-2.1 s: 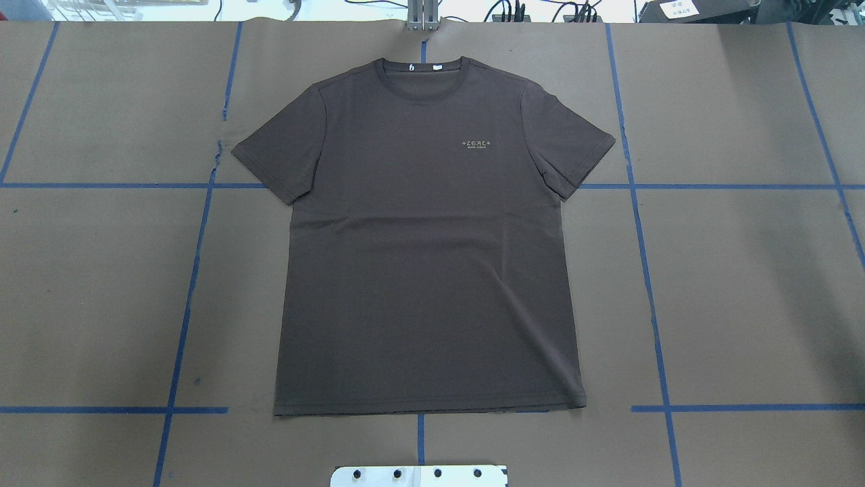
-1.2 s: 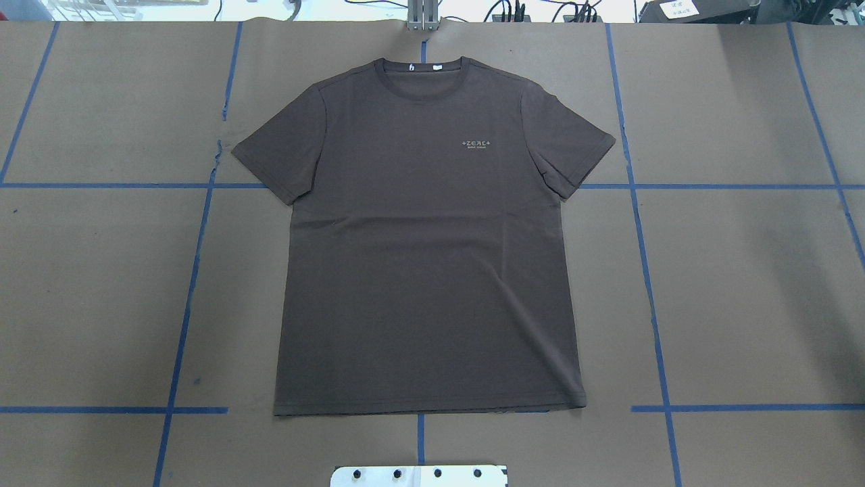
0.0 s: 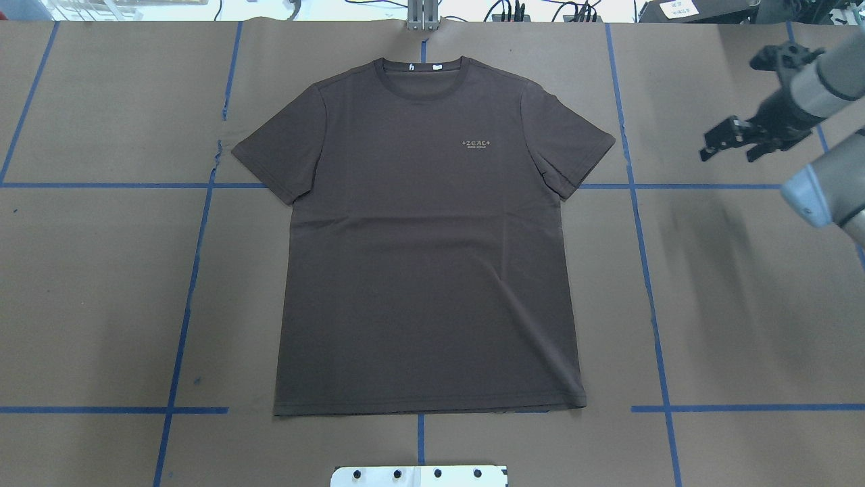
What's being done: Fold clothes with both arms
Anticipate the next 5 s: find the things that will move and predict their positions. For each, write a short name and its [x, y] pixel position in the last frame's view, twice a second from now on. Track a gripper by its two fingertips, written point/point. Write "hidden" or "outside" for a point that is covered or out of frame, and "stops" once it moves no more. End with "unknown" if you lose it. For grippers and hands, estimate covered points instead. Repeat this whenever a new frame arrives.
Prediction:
robot's right gripper: [671, 145]/[714, 148] [617, 134]/[654, 140] [601, 140]/[635, 145] [597, 137]/[625, 141] [602, 138]/[622, 141] [609, 140]/[613, 141] [586, 128]/[587, 128] [532, 120]/[533, 120] [514, 122]/[514, 122] [512, 125]/[513, 125] [499, 120]/[526, 128]

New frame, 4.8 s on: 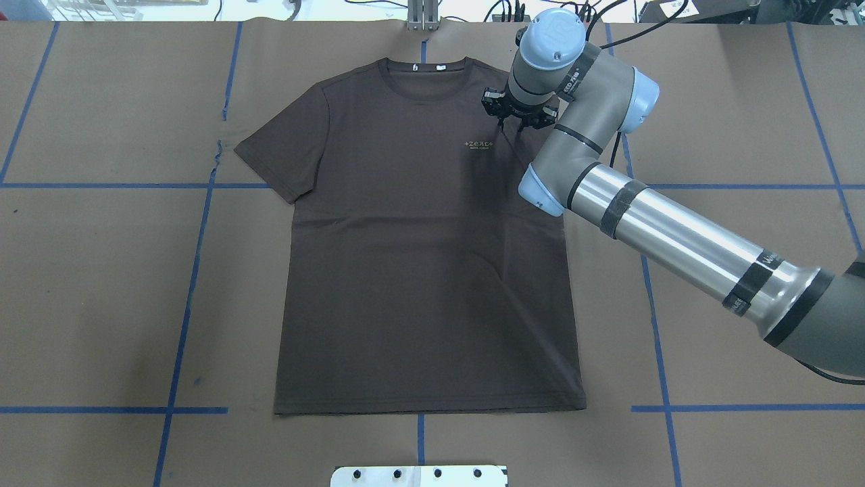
robot's left gripper: outside outside/[34, 152] [136, 129]/[183, 133] [197, 124]/[237, 124] [222, 138]/[255, 137] [231, 141]/[258, 141] [232, 145]/[257, 145] [237, 147]/[253, 147] [243, 147]/[248, 147] [258, 140]/[259, 140] [304, 128]/[305, 128]
robot's right gripper: [502, 123]/[521, 128] [507, 125]/[550, 139] [542, 141]/[586, 156] [561, 143]/[605, 160] [567, 146]/[611, 163] stops

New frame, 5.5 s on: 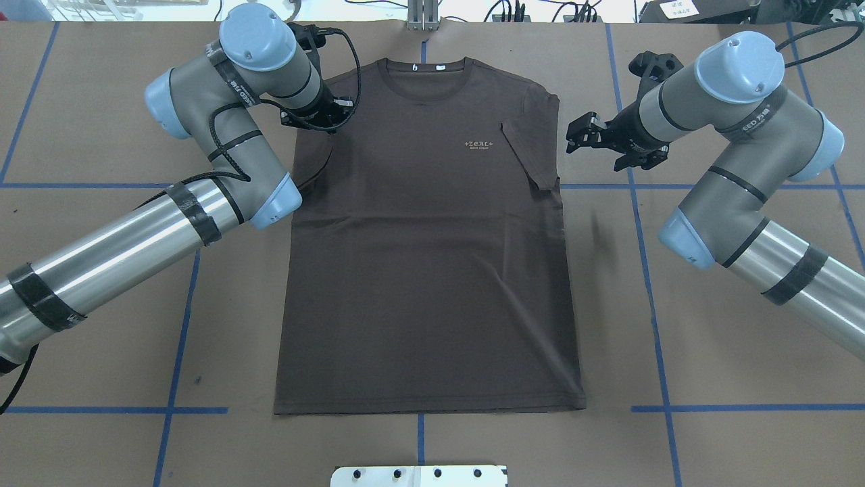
robot's left gripper: [332, 129]/[333, 129] [336, 129]/[336, 129] [334, 126]/[334, 126] [324, 126]/[340, 124] [292, 157]/[319, 153] [270, 200]/[300, 196] [268, 206]/[300, 201] [268, 205]/[300, 200] [266, 205]/[298, 201] [265, 206]/[297, 201] [270, 211]/[304, 205]
robot's right gripper: [571, 150]/[614, 166] [570, 153]/[614, 169] [570, 153]/[613, 169] [568, 153]/[612, 169] [549, 183]/[593, 207] [548, 313]/[593, 341] [567, 377]/[606, 403] [569, 388]/[605, 411] [570, 390]/[601, 411] [580, 399]/[585, 403] [579, 400]/[580, 401]

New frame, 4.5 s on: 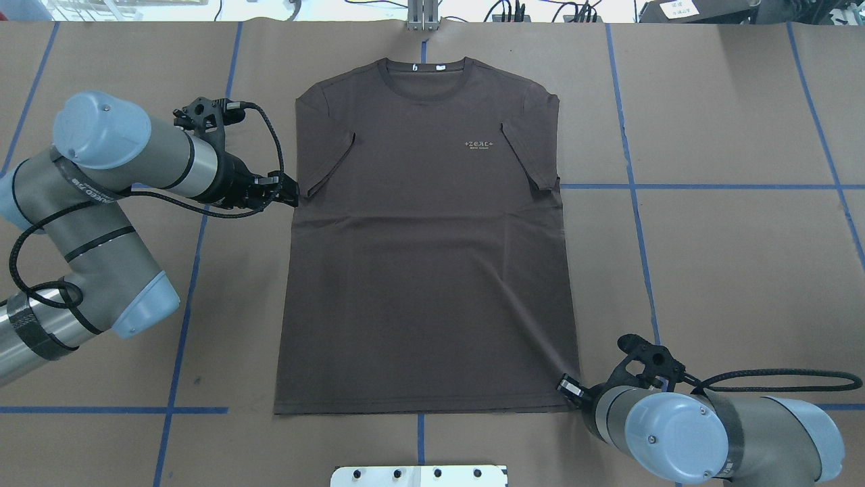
dark brown T-shirt: [428, 242] [428, 242] [428, 242] [428, 242] [428, 242] [428, 242] [428, 242] [428, 242] [429, 243] [432, 250] [435, 261]
robot's left gripper: [265, 206]/[297, 201] [271, 212]/[305, 206] [271, 291]/[307, 283] [262, 362]/[298, 352] [270, 403]/[307, 392] [271, 408]/[306, 398] [268, 413]/[301, 404] [279, 412]/[291, 409] [281, 408]/[282, 408] [272, 414]/[273, 414] [271, 415]/[272, 415]
robot's right gripper: [580, 400]/[585, 403] [579, 400]/[580, 401] [581, 400]/[582, 401] [581, 400]/[582, 401] [581, 400]/[582, 401] [582, 401]/[583, 401] [581, 401]/[582, 401] [582, 401]/[583, 401] [588, 400]/[589, 401] [607, 405]/[608, 405] [606, 425]/[607, 425]

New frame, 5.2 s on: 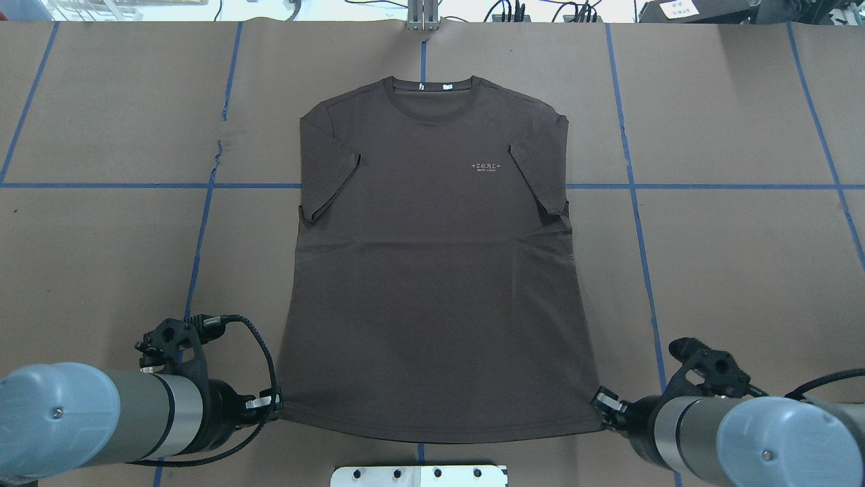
dark brown T-shirt: [437, 265] [437, 254] [438, 200] [436, 180] [432, 173] stops
robot's left gripper: [274, 412]/[274, 412] [299, 323]/[300, 323] [304, 203]/[305, 203] [303, 137]/[304, 136] [301, 127]/[301, 127] [300, 122]/[300, 121] [302, 121]/[303, 121] [304, 119]/[307, 118] [302, 116]/[309, 113] [297, 120]/[305, 117] [297, 120]/[304, 118]
robot's right gripper: [609, 421]/[610, 422] [608, 335]/[609, 335] [597, 226]/[598, 226] [588, 164]/[589, 164] [564, 132]/[565, 132] [563, 114]/[564, 115] [559, 112]/[560, 112] [558, 122]/[568, 128] [561, 155]/[580, 169] [560, 216]/[580, 235] [558, 223]/[580, 245]

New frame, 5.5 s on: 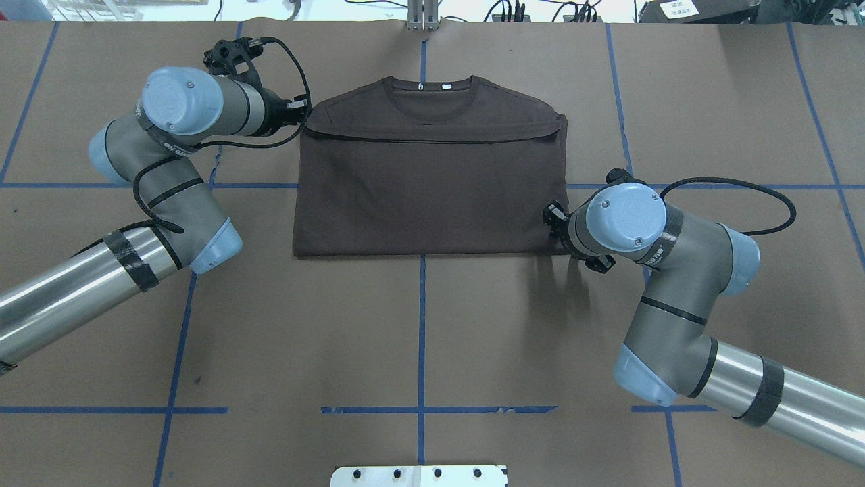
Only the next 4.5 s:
dark brown T-shirt: [432, 170] [432, 170] [431, 181] [479, 284] [507, 367] stops
robot's left gripper: [297, 120]/[304, 118] [298, 120]/[305, 117] [301, 118]/[308, 115] [304, 123]/[312, 120] [319, 176]/[338, 169] [322, 255]/[356, 238] [319, 315]/[350, 300] [323, 337]/[350, 324] [326, 341]/[350, 330] [338, 335]/[338, 335]
robot's right gripper: [556, 232]/[577, 253] [564, 242]/[567, 245] [557, 253]/[558, 254] [571, 404]/[572, 405] outside [563, 426]/[606, 463] [555, 323]/[605, 364] [543, 309]/[592, 349] stops

